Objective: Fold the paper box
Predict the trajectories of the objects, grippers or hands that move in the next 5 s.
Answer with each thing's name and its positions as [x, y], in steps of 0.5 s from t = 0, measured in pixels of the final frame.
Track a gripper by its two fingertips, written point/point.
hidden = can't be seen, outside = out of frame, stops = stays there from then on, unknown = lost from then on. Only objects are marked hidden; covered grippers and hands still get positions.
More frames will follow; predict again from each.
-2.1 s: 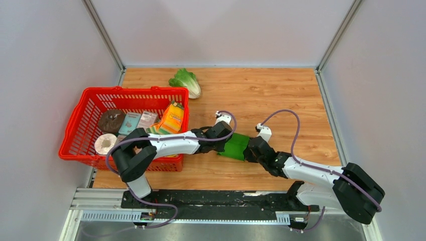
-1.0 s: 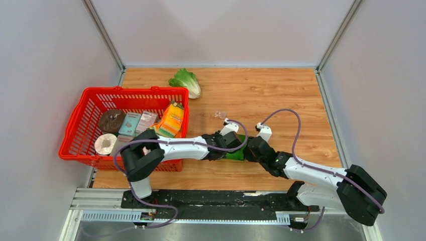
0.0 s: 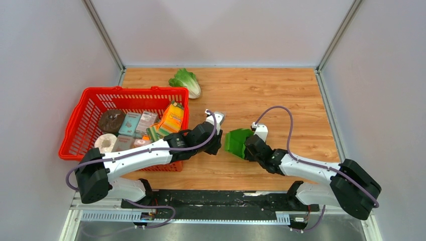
robot's left gripper: [217, 144]/[220, 145] [217, 144]/[221, 146] [215, 145]/[218, 147] [220, 148]/[224, 150] [223, 148]/[227, 150] [225, 147]/[229, 149] [224, 146]/[228, 147] [225, 146]/[229, 147] [229, 143]/[229, 143] stops
robot's right gripper: [245, 151]/[250, 151] [243, 151]/[247, 151] [247, 152]/[247, 152] [251, 150]/[258, 150] [253, 147]/[258, 147] [253, 148]/[256, 149] [260, 147]/[266, 147] stops

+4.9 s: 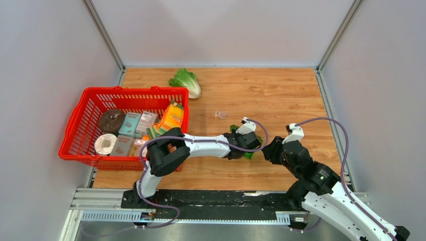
red plastic basket of groceries: [126, 128] [126, 128] [126, 128] [127, 126] [128, 121] [129, 119] stops
robot's left gripper: [230, 142]/[230, 142] [227, 146]/[231, 148] [218, 133]/[227, 136] [216, 97]/[223, 98] [216, 108]/[225, 111] [218, 114]/[223, 116] [221, 116]/[223, 116] [220, 118]/[224, 120] [210, 89]/[219, 91] [178, 119]/[187, 124] [175, 143]/[182, 148]
robot's right gripper: [263, 149]/[268, 149] [263, 149]/[268, 149] [261, 150]/[267, 151] [258, 148]/[270, 150] [256, 149]/[271, 150] [255, 149]/[271, 150] [256, 148]/[272, 149] [255, 147]/[272, 148] [251, 105]/[267, 109] [224, 103]/[232, 106] [224, 110]/[230, 112]

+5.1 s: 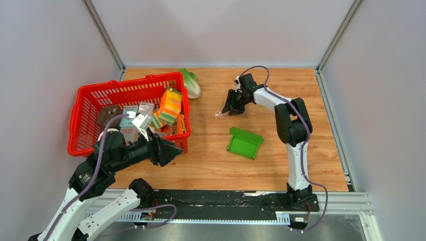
small clear plastic bag: [220, 114] [220, 114] [224, 116] [230, 139] hidden hidden [248, 150] stops
robot's left gripper: [176, 143]/[184, 149] [174, 143]/[182, 149] [173, 144]/[180, 149] [177, 140]/[185, 145] [182, 139]/[190, 143] [181, 140]/[189, 144] [184, 141]/[192, 144] [227, 128]/[235, 136] [230, 128]/[237, 137] [225, 132]/[233, 138] [228, 131]/[234, 136]
robot's right gripper: [224, 111]/[230, 113] [223, 109]/[224, 110] [227, 103]/[227, 103] [229, 136]/[229, 136] [246, 145]/[246, 145] [251, 142]/[252, 142] [239, 135]/[250, 133] [260, 143]/[269, 145] [257, 141]/[268, 142] [256, 135]/[265, 136] [256, 133]/[266, 134]

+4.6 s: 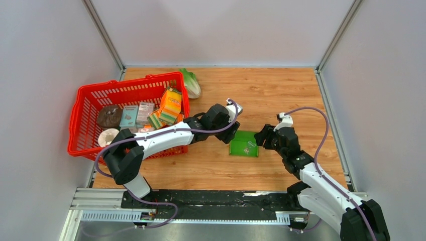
green paper box: [244, 144] [244, 144] [243, 144] [243, 144] [243, 144] [242, 144] [241, 143] [240, 141] [241, 141] [240, 138] [236, 133]
small clear plastic bag: [250, 147] [249, 147] [248, 146] [248, 146] [248, 146] [247, 146] [246, 146] [246, 145] [246, 144] [246, 142] [240, 137]
robot's left gripper: [226, 131]/[234, 137] [228, 132]/[233, 136] [229, 134]/[233, 137] [226, 137]/[232, 142] [225, 138]/[231, 142] [225, 140]/[228, 143] [225, 134]/[225, 134] [221, 129]/[226, 134] [227, 132]/[228, 134] [226, 131]/[226, 131] [223, 124]/[223, 124]
robot's right gripper: [256, 135]/[265, 136] [256, 132]/[264, 133] [253, 134]/[261, 133] [255, 135]/[264, 136] [251, 134]/[266, 133] [245, 132]/[258, 127] [245, 132]/[258, 126] [247, 130]/[261, 127] [248, 131]/[260, 128] [250, 130]/[257, 129] [249, 129]/[250, 128]

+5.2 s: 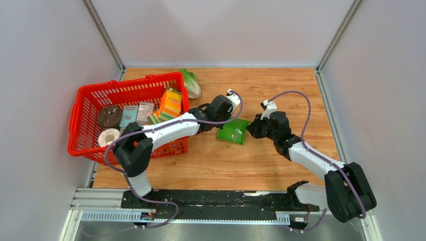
green paper box: [233, 130] [232, 129] [231, 129] [230, 128] [231, 129] [232, 134] [238, 140] stops
small clear plastic bag: [236, 134] [235, 133] [235, 133] [234, 133] hidden [236, 136] hidden [246, 142] stops
robot's left gripper: [222, 119]/[222, 119] [221, 117]/[221, 117] [219, 118]/[219, 118] [221, 117]/[221, 117] [220, 121]/[220, 121] [222, 126]/[222, 126] [227, 130]/[227, 130] stops
robot's right gripper: [247, 127]/[247, 127] [244, 127]/[244, 127] [242, 126]/[242, 126] [242, 126]/[242, 126] [241, 128]/[241, 128] [242, 133]/[246, 133] [241, 137]/[254, 140] [248, 133]/[258, 141] [244, 134]/[255, 141] [251, 131]/[257, 135] [248, 129]/[252, 134]

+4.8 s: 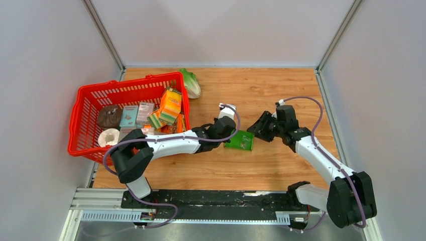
green paper box: [239, 140] [239, 139] [239, 138] [239, 138] [243, 137] [243, 138] [241, 140] [236, 144] [234, 145] stops
robot's left gripper: [228, 132]/[228, 132] [228, 132]/[228, 132] [229, 132]/[229, 132] [230, 131]/[230, 131] [233, 135]/[233, 135] [232, 140]/[232, 140] [229, 150]/[232, 152] [222, 157]/[226, 161] [234, 142]/[234, 143] [226, 146]/[226, 146] [225, 150]/[225, 150]
robot's right gripper: [247, 130]/[253, 134] [248, 129]/[252, 133] [248, 129]/[252, 133] [248, 130]/[252, 134] [251, 132]/[254, 136] [250, 139]/[254, 142] [248, 141]/[252, 144] [243, 143]/[248, 145] [242, 142]/[247, 144] [242, 143]/[248, 144] [242, 143]/[251, 145]

